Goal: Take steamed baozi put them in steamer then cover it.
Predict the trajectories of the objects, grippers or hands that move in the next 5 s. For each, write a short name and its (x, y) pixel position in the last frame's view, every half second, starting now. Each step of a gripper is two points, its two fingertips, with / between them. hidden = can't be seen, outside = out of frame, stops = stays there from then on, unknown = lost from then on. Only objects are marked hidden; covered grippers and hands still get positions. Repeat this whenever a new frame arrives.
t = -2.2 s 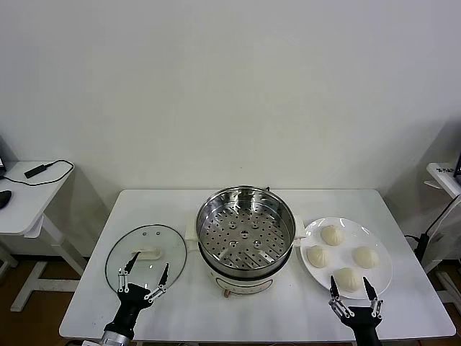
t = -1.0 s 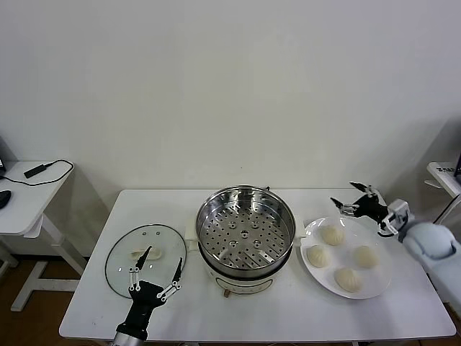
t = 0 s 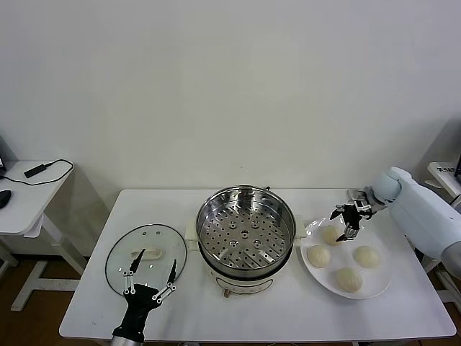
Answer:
white steamed baozi: (332, 235) (333, 234) (324, 216) (293, 192) (248, 199) (241, 209) stops
robot's right gripper: (334, 220)/(340, 242) (335, 224)/(341, 244) (327, 202)/(336, 221) (268, 172)/(287, 186) (241, 197)/(263, 202) (234, 207)/(257, 210) (249, 197)/(275, 206) (317, 203)/(337, 226) (330, 232)/(343, 257) (323, 240)/(332, 264) (318, 244)/(326, 266)

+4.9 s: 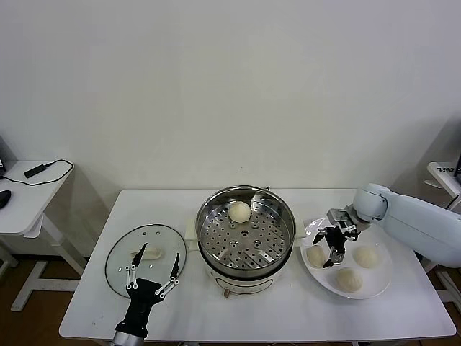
white steamed baozi: (318, 256) (311, 233) (305, 211) (260, 205) (227, 221) (218, 233) stops
white steamed baozi: (349, 279) (349, 279) (349, 279) (349, 279) (349, 279) (349, 279) (349, 279) (349, 279) (349, 279) (349, 279) (341, 268)
robot's left gripper: (145, 244)/(178, 254) (146, 242)/(179, 253) (150, 240)/(183, 251) (152, 238)/(186, 249) (149, 238)/(183, 249) (148, 238)/(181, 249) (147, 237)/(181, 248) (151, 238)/(185, 250) stops
robot's right gripper: (318, 243)/(326, 267) (321, 238)/(328, 257) (306, 199)/(317, 217) (254, 197)/(265, 216) (224, 213)/(233, 231) (217, 219)/(228, 241) (245, 208)/(259, 232) (324, 207)/(339, 234) (353, 241)/(367, 267) (349, 260)/(362, 286) (347, 265)/(357, 288)

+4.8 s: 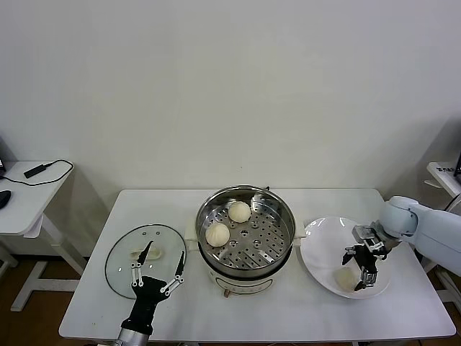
white steamed baozi: (349, 279) (329, 251) (310, 224) (289, 222) (269, 237) (248, 252) stops
robot's right gripper: (347, 263)/(359, 289) (347, 261)/(357, 282) (317, 211)/(331, 231) (264, 211)/(287, 224) (243, 236)/(268, 239) (240, 250)/(265, 249) (237, 239)/(267, 239) (297, 197)/(323, 215) (359, 212)/(374, 237) (371, 238)/(382, 263) (366, 243)/(375, 267)

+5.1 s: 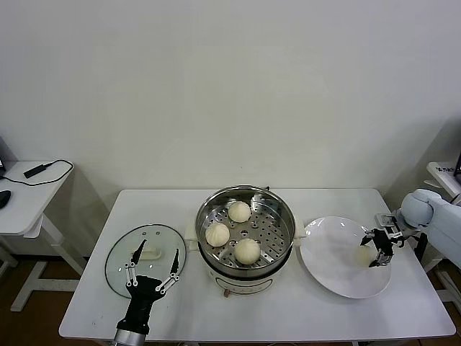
white steamed baozi: (366, 257) (363, 244) (321, 208) (280, 212) (270, 220) (268, 224) stops
robot's left gripper: (144, 241)/(178, 250) (146, 239)/(180, 249) (147, 239)/(181, 248) (145, 238)/(179, 248) (143, 238)/(178, 248) (143, 238)/(177, 247) (142, 237)/(177, 246) (139, 228)/(174, 239) (134, 219)/(167, 231) (137, 233)/(156, 249) (136, 246)/(145, 262)
robot's right gripper: (366, 244)/(374, 266) (364, 233)/(372, 253) (319, 198)/(330, 217) (279, 202)/(291, 221) (271, 210)/(283, 228) (267, 216)/(279, 235) (261, 207)/(275, 230) (230, 141)/(227, 171) (302, 105)/(274, 122) (364, 163)/(333, 166) (380, 204)/(348, 202)

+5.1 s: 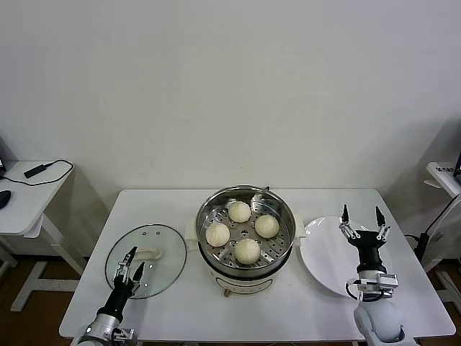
glass lid with cream handle: (145, 261) (145, 261) (145, 261) (145, 261) (145, 261) (139, 256) (132, 243) (144, 211) (190, 203) (241, 223) (244, 223)
robot's left gripper: (136, 247)/(145, 262) (137, 240)/(144, 256) (140, 234)/(146, 249) (142, 227)/(149, 243) (146, 231)/(149, 239) (145, 235)/(146, 237) (127, 219)/(129, 221) (131, 178)/(134, 181) (178, 164)/(181, 168) (232, 184)/(234, 187) (245, 187)/(246, 191)
robot's right gripper: (381, 208)/(349, 206) (382, 218)/(350, 215) (385, 223)/(353, 219) (386, 224)/(354, 220) (387, 224)/(355, 220) (385, 224)/(353, 220) (383, 223)/(350, 220) (386, 226)/(354, 222) (385, 227)/(353, 223) (382, 229)/(350, 225) (380, 230)/(349, 226)

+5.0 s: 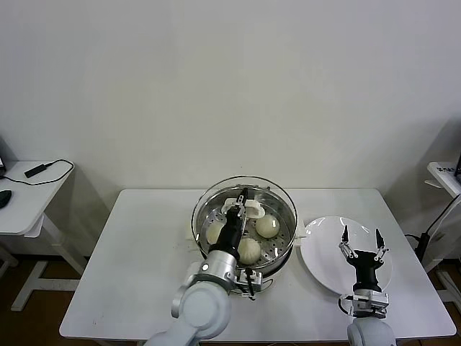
robot's left gripper: (245, 187)/(246, 191) (248, 189)/(248, 192) (249, 191)/(249, 194) (249, 194)/(249, 197) (249, 195)/(249, 198) (248, 196)/(248, 199) (249, 193)/(249, 206) (239, 193)/(242, 215) (203, 177)/(217, 201) (163, 177)/(192, 192) (148, 187)/(179, 198)
robot's right gripper: (380, 230)/(349, 226) (380, 230)/(349, 226) (381, 231)/(350, 226) (381, 231)/(350, 227) (381, 231)/(350, 226) (381, 231)/(350, 227) (381, 231)/(350, 227) (379, 229)/(349, 225) (374, 232)/(344, 228) (367, 235)/(337, 232) (362, 237)/(333, 234)

